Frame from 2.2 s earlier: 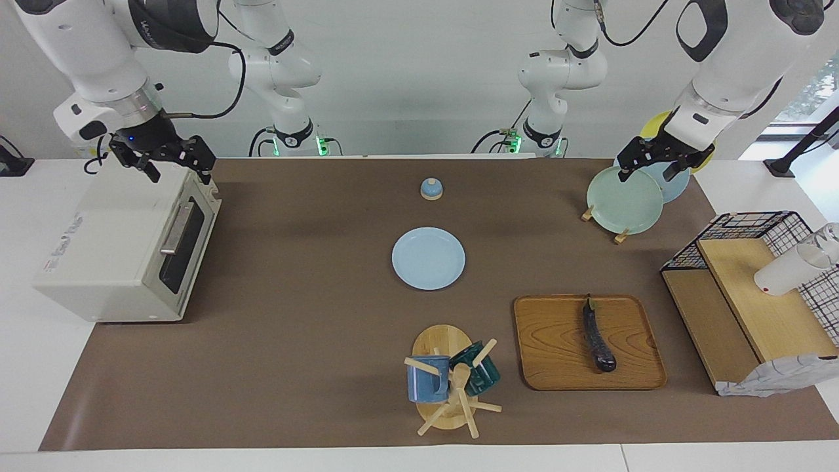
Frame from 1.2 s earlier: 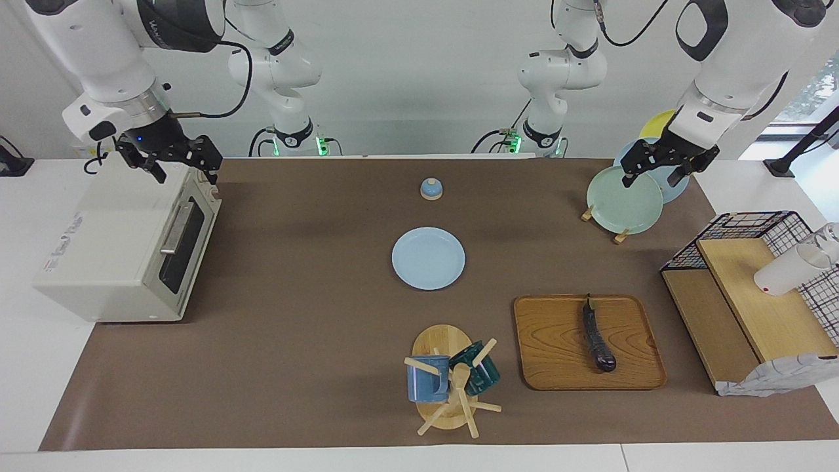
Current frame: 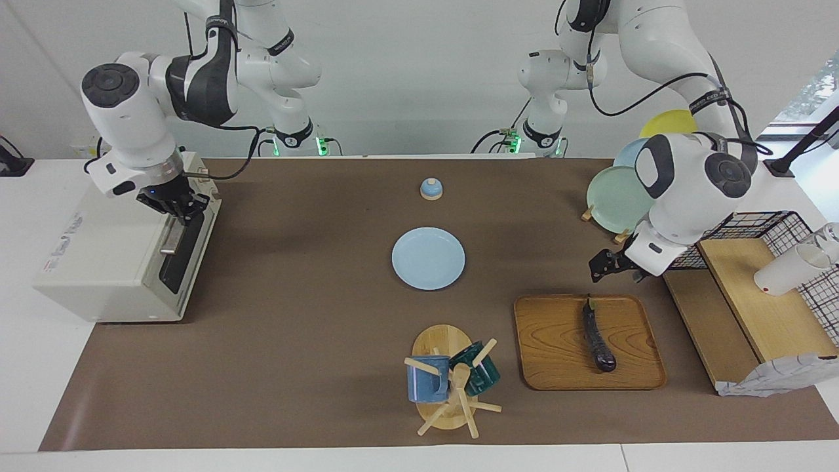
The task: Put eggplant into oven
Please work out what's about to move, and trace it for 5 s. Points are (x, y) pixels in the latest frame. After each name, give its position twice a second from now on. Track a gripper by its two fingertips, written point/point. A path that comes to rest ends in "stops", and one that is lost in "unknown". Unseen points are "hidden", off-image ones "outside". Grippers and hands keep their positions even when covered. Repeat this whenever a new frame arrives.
dark purple eggplant: (598, 337) (598, 337) (598, 337) (599, 332) (562, 286) (499, 262) (431, 255) stops
oven door with glass window: (185, 245) (185, 245) (191, 249) (210, 259) (223, 265) stops
robot's left gripper: (594, 289)/(632, 288) (573, 319)/(610, 323) (573, 323)/(601, 328) (585, 323)/(595, 325) (558, 267)/(568, 268) (458, 235)/(468, 235) (419, 243)/(429, 244) (419, 243)/(444, 244) (515, 244)/(552, 247) (587, 256)/(625, 257) (598, 236)/(639, 238)
robot's right gripper: (184, 224)/(184, 224) (184, 225)/(184, 225) (210, 232)/(210, 232) (251, 255)/(251, 255) (265, 270)/(265, 270) (283, 274)/(283, 274) (307, 270)/(307, 270) (308, 270)/(310, 270) (364, 256)/(370, 255) (467, 251)/(472, 251) (463, 259)/(476, 257)

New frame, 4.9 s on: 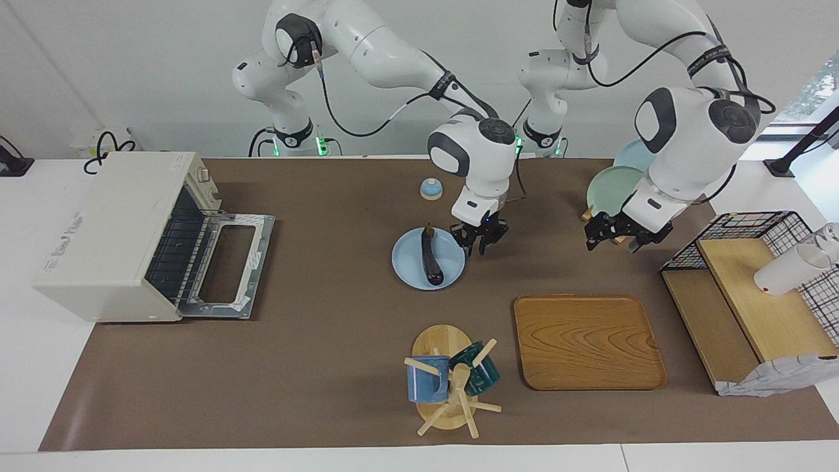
dark purple eggplant: (429, 257) (429, 257) (417, 257) (372, 255) (216, 249) (186, 246) (171, 251) (179, 254) stops
light blue plate: (429, 258) (429, 258) (416, 258) (378, 258) (232, 251) (200, 246) (186, 250) stops
robot's left gripper: (593, 247)/(632, 249) (618, 195)/(661, 196) (613, 195)/(654, 196) (624, 184)/(668, 185) (625, 182)/(670, 183) (628, 182)/(672, 183) stops
robot's right gripper: (469, 256)/(480, 255) (454, 259)/(465, 258) (447, 253)/(447, 253) (358, 264)/(358, 264) (273, 244)/(274, 244) (227, 236)/(228, 236) (224, 243)/(225, 243) (224, 237)/(243, 236) (268, 261)/(268, 261) (274, 265)/(275, 265) (272, 267)/(272, 267)

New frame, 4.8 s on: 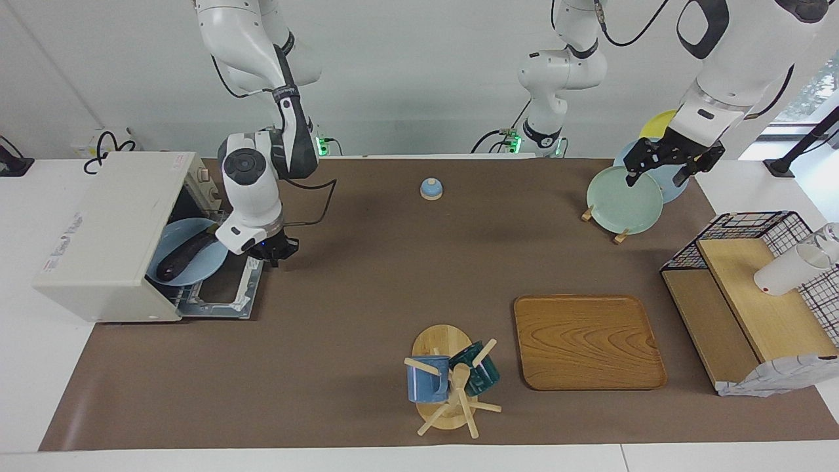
light blue plate: (187, 252) (187, 252) (179, 250) (167, 252) (160, 254) stops
oven door with glass window: (227, 266) (226, 266) (218, 263) (200, 254) (187, 247) stops
robot's right gripper: (274, 267)/(275, 267) (267, 267)/(267, 267) (258, 259)/(258, 259) (225, 239)/(226, 239) (184, 228)/(185, 227) (175, 204)/(191, 202) (165, 191)/(211, 184) (162, 190)/(208, 184) (161, 190)/(208, 184) (159, 188)/(206, 184) (172, 185)/(221, 181)

